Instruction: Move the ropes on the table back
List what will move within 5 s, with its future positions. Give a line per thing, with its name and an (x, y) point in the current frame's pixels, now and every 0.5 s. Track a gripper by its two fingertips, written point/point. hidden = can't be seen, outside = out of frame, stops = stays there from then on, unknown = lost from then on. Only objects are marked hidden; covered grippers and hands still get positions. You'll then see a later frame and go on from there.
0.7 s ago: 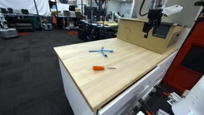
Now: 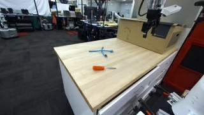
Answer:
gripper: (152, 34)/(145, 37) (135, 35)/(129, 38) (121, 39)/(116, 41) (114, 39)/(110, 41) (112, 41)/(108, 44) (107, 45)/(103, 47) (105, 47)/(101, 50) (104, 49)/(100, 51) (105, 50)/(100, 52) (105, 51)/(103, 52) (103, 52)/(103, 52)

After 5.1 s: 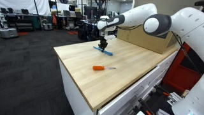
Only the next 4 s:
blue rope: (103, 50) (105, 48) (112, 50) (119, 52) (128, 56) (134, 59) stops
blue rope: (105, 52) (107, 50) (113, 52) (120, 54) (128, 57) (133, 60) (135, 61) stops
gripper: (103, 52)/(103, 52) (105, 50)/(104, 50) (112, 51)/(111, 52) (119, 53)/(118, 53) (127, 56)/(126, 56) (133, 59)/(132, 59) (136, 60)/(132, 59) (137, 57)/(128, 55) (135, 54)/(126, 52)

